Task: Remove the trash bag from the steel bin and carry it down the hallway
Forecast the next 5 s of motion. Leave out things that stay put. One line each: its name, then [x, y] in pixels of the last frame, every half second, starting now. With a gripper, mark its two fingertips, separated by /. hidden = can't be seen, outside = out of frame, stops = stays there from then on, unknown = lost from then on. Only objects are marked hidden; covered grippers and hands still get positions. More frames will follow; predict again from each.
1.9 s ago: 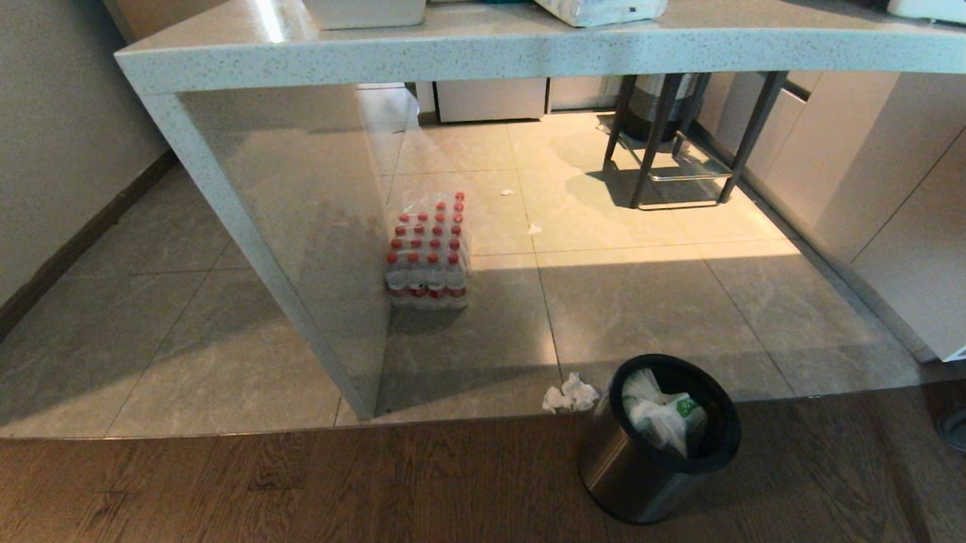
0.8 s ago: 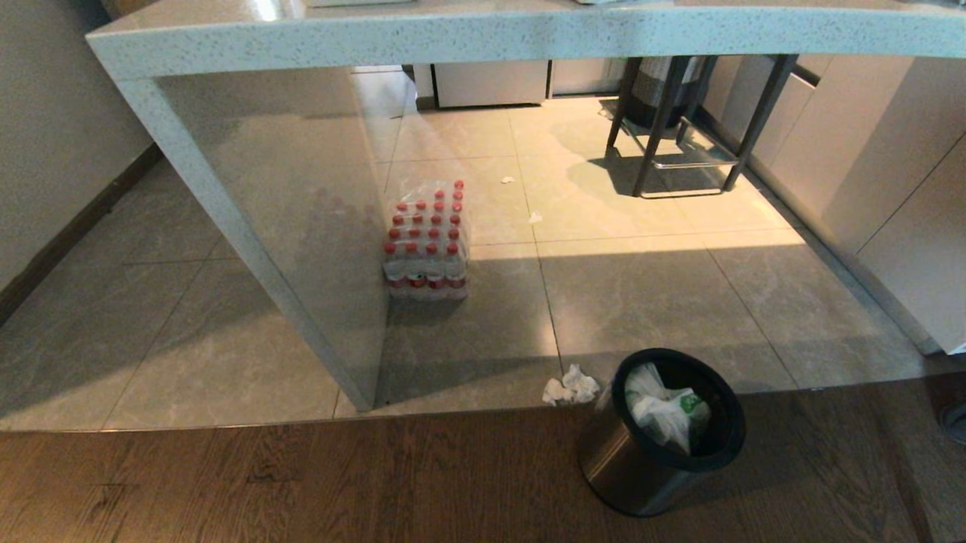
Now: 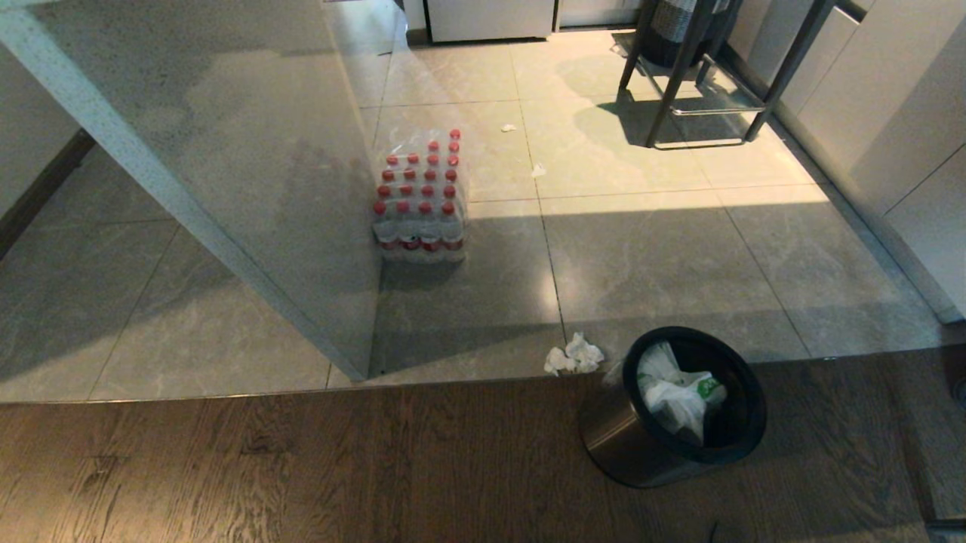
robot's right gripper: outside outside outside outside outside outside outside outside outside outside [835, 400]/[837, 400]

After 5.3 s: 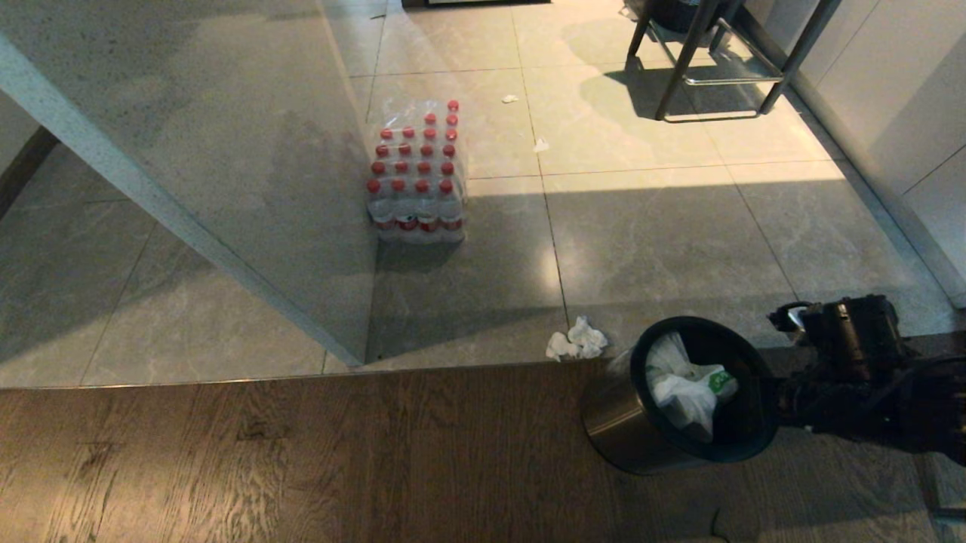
steel bin outer sleeve with black rim: [679, 395] [679, 395] [679, 395] [681, 395] [695, 366] [730, 315] [798, 248] [845, 246] [883, 383] [849, 447] [761, 447]
steel inner bin with black base: [676, 400] [676, 400] [676, 400] [677, 400] [686, 377] [695, 350] [700, 330] stops
white plastic trash bag with green print: [687, 388] [687, 388] [687, 388] [688, 388] [693, 358] [708, 321] [731, 292] [722, 294] [709, 311] [703, 318] [703, 318]
robot's right gripper: [761, 378]/[771, 378] [750, 359]/[802, 361] [749, 356]/[817, 362] [746, 366]/[786, 371] [768, 345]/[787, 347] [798, 257]/[818, 258] [914, 199]/[941, 201] outside outside outside [841, 405]/[864, 412]

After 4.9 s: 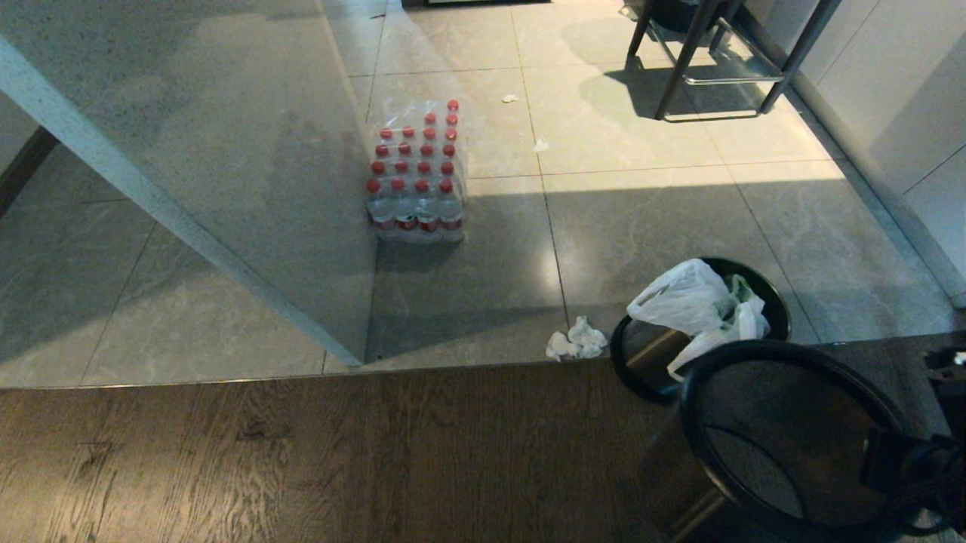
steel bin outer sleeve with black rim: [777, 460] [656, 369] [574, 308] [554, 303] [548, 300] stops
robot's right gripper: [870, 422]/[896, 429] [712, 327]/[730, 329] [626, 277]/[639, 279] [605, 272]/[617, 273] [593, 277]/[624, 282] [609, 252]/[661, 260] [669, 292]/[694, 294] [757, 387]/[759, 386] [713, 359]/[750, 362] [674, 336]/[727, 353] [655, 320]/[708, 347]

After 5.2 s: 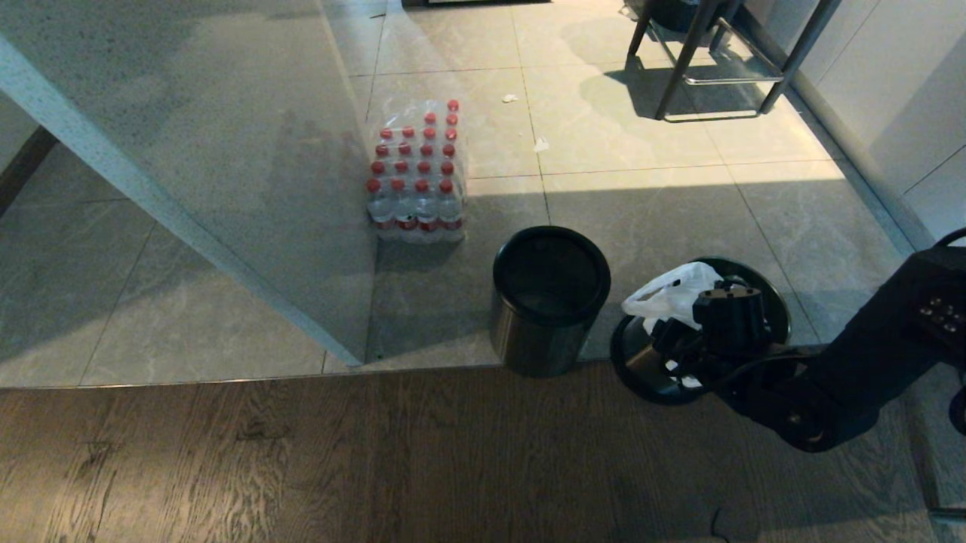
white plastic trash bag with green print: [699, 317] [703, 309] [708, 302] [711, 295] [711, 291] [710, 290] [713, 288] [719, 293] [754, 275] [796, 251] [815, 288]
robot's right gripper: [651, 312]/[703, 340] [657, 284]/[711, 316] [668, 269]/[723, 303] [669, 248]/[723, 283] [661, 249]/[713, 282] [649, 255]/[700, 286] [661, 265]/[686, 277] [691, 266]/[692, 267] [785, 231]/[787, 232] [958, 203]/[960, 205] outside

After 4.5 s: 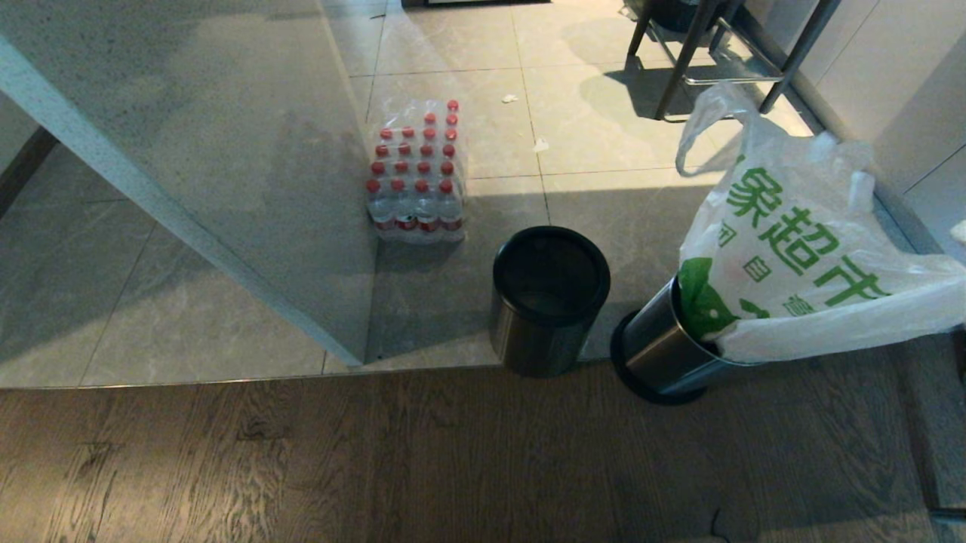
white plastic trash bag with green print: [798, 249] [816, 290] [831, 360] [840, 406] [860, 442] [873, 433] [822, 454] [802, 515] [801, 508] [783, 479] [796, 496]

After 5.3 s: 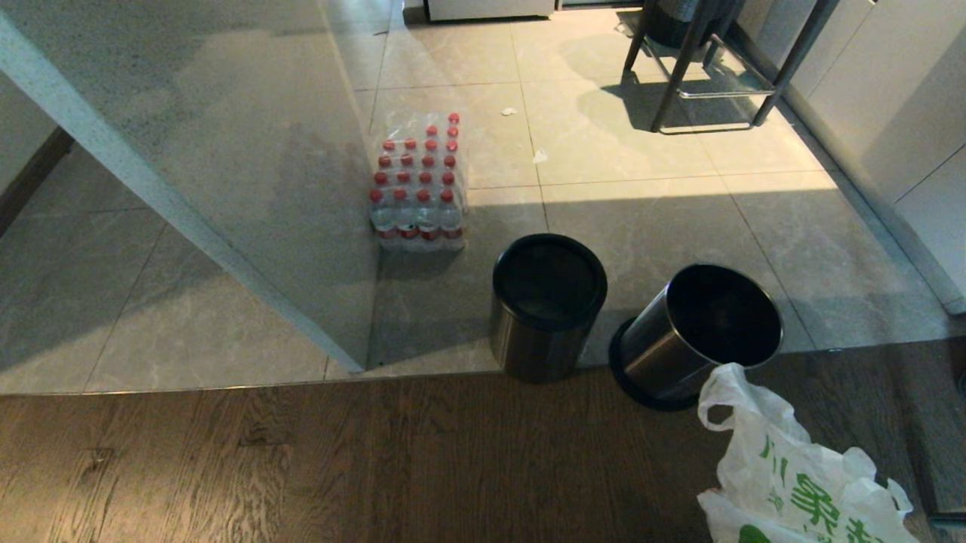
steel bin outer sleeve with black rim: [546, 306] [542, 329] [540, 351] [538, 374] [537, 385] [536, 394] [570, 393] [609, 392] [649, 392] [689, 390] [723, 388]
steel inner bin with black base: [696, 336] [684, 356] [676, 377] [669, 398] [665, 409] [663, 416] [698, 415] [740, 414] [782, 411] [821, 410] [856, 407]
white plastic trash bag with green print: [804, 508] [779, 506] [787, 522] [798, 539] [797, 541] [793, 541] [841, 541] [811, 541] [792, 541] [813, 541] [804, 541]

